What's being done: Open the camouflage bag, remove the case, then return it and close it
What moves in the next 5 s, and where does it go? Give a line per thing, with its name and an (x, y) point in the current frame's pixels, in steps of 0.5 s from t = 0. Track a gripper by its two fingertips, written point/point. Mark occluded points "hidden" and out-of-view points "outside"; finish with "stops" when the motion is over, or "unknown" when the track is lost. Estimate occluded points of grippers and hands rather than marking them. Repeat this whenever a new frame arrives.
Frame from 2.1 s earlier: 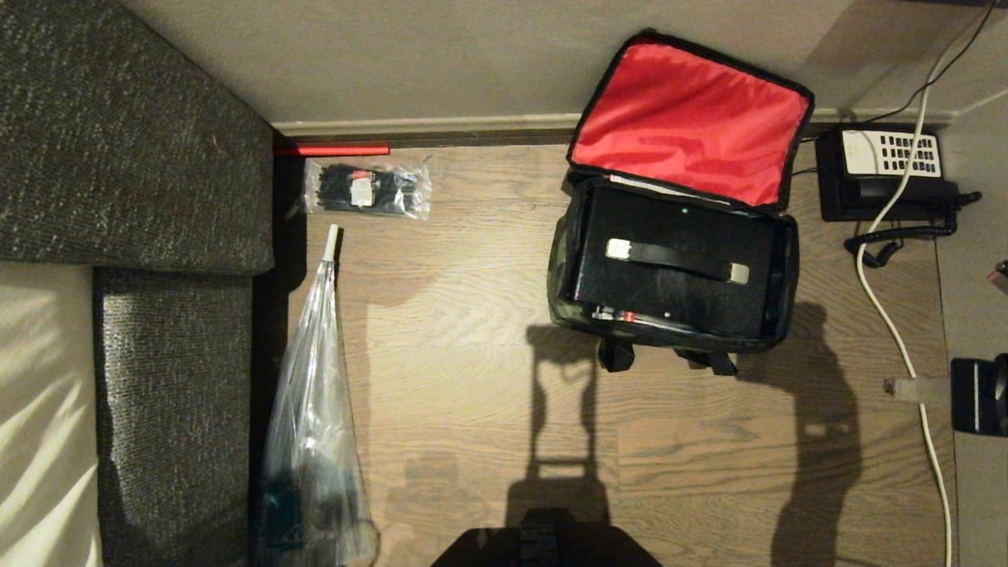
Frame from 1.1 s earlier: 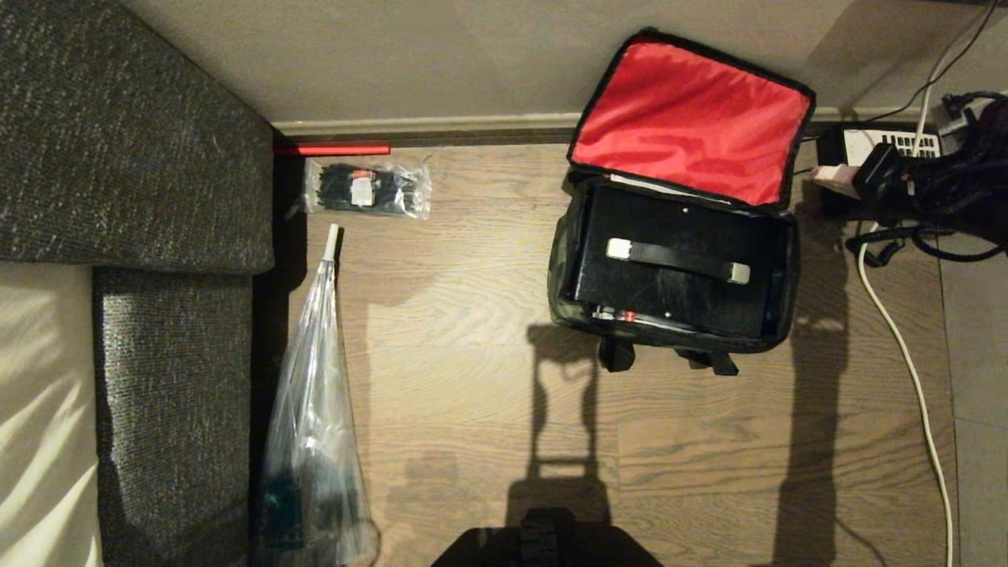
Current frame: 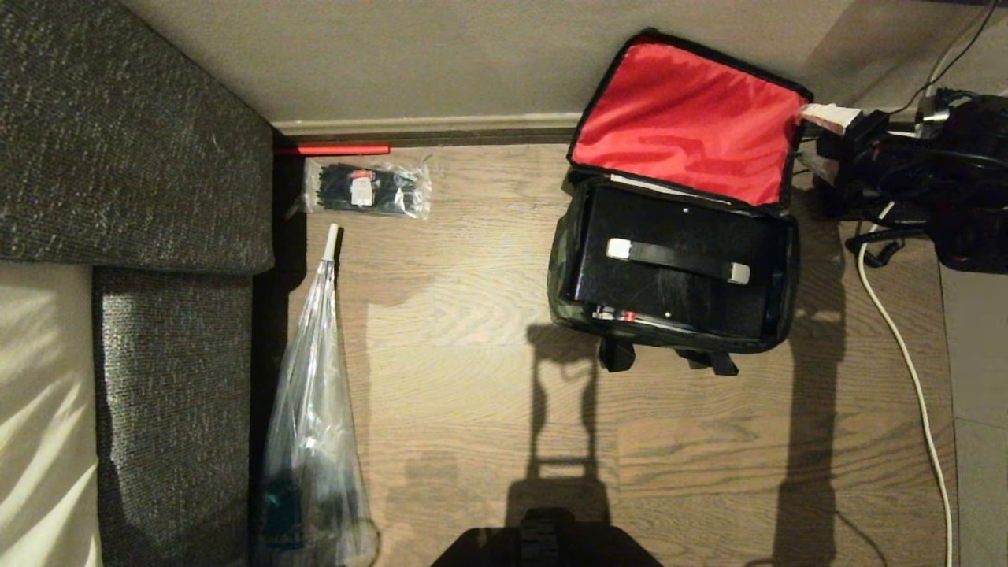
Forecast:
camouflage bag: (682, 202) (682, 202) (682, 202) (685, 205) (685, 220) (680, 250) (678, 264) (676, 277) stops
robot's right gripper: (809, 102)/(807, 146) (795, 114)/(795, 149) (794, 129)/(794, 131) (792, 144)/(792, 145) (792, 187)/(792, 189) (785, 254)/(786, 255) (779, 297)/(780, 296) (772, 345)/(773, 344) (765, 405)/(776, 387) (811, 427)/(815, 392) (812, 248)/(812, 250)

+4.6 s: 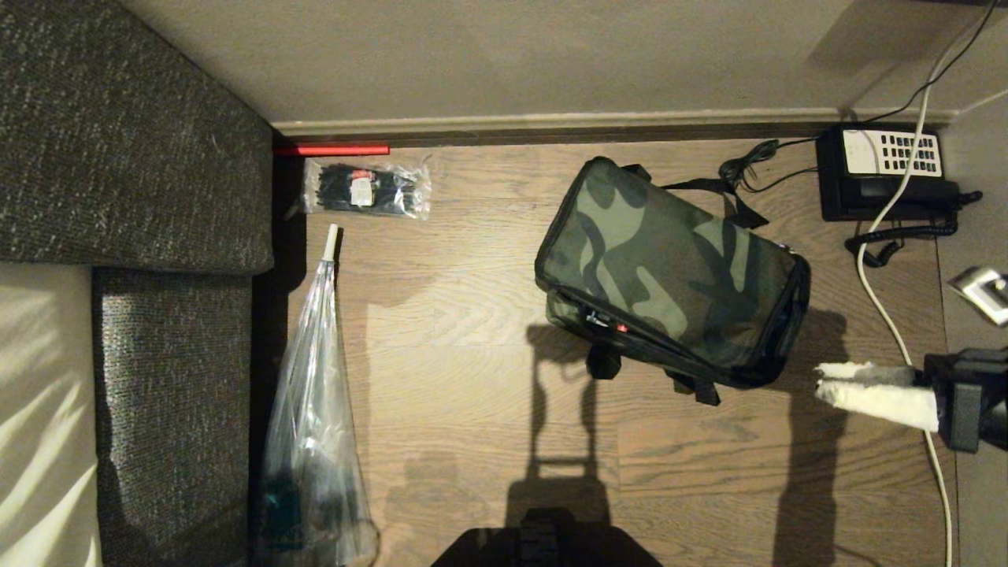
robot's right gripper: (821, 392)/(818, 366) (797, 218)/(797, 219) (669, 175)/(670, 176) (653, 194)/(653, 194) (662, 252)/(662, 253) (678, 302)/(679, 302) (726, 307)/(727, 306) (908, 413)/(909, 412) outside outside outside

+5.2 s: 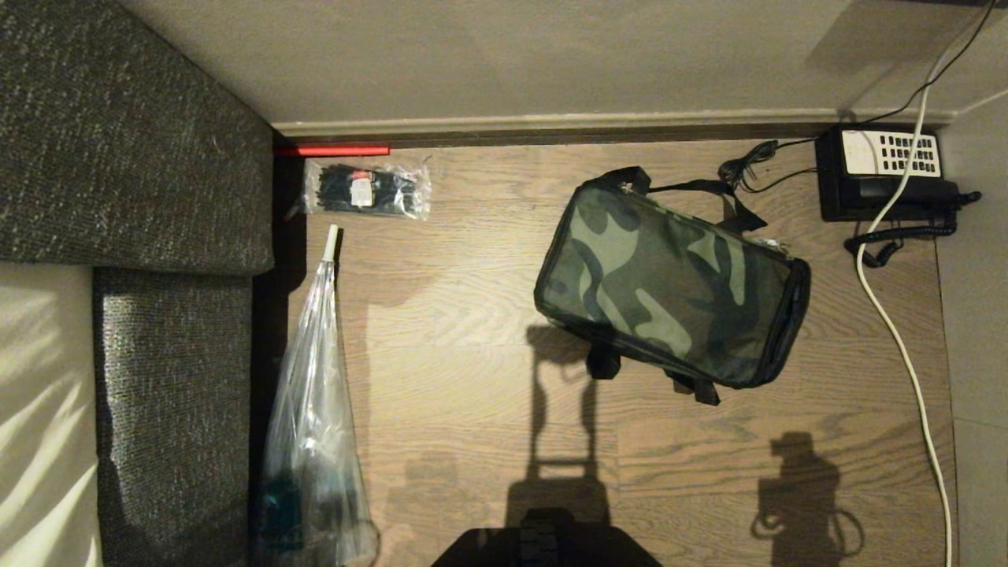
camouflage bag: (673, 283) (673, 283) (673, 283) (673, 283) (673, 283) (673, 283) (665, 293) (652, 311) (642, 331) (634, 353) (626, 374)

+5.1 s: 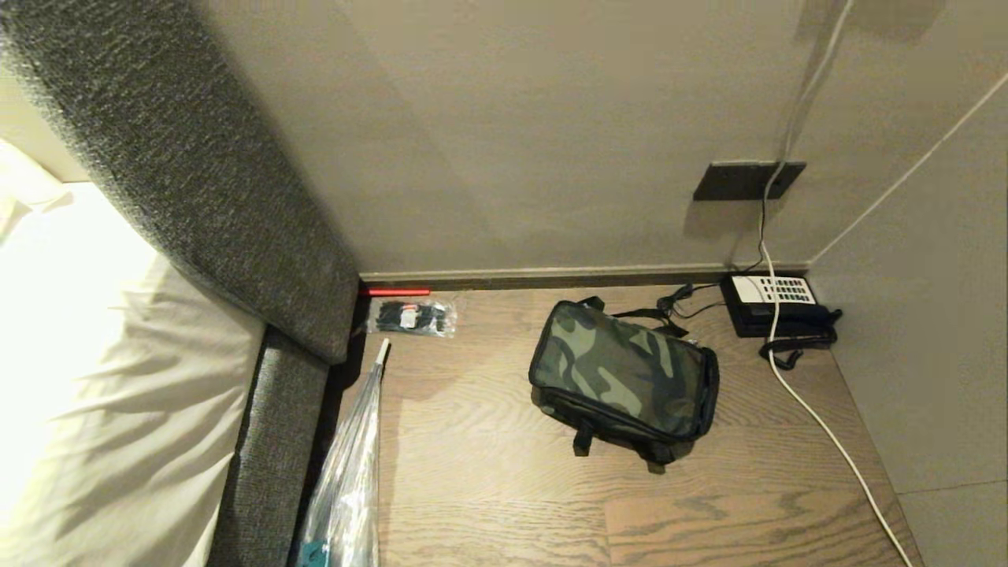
camouflage bag: (624, 380) (620, 402) (616, 425) (613, 449) (611, 474) (610, 489) stops

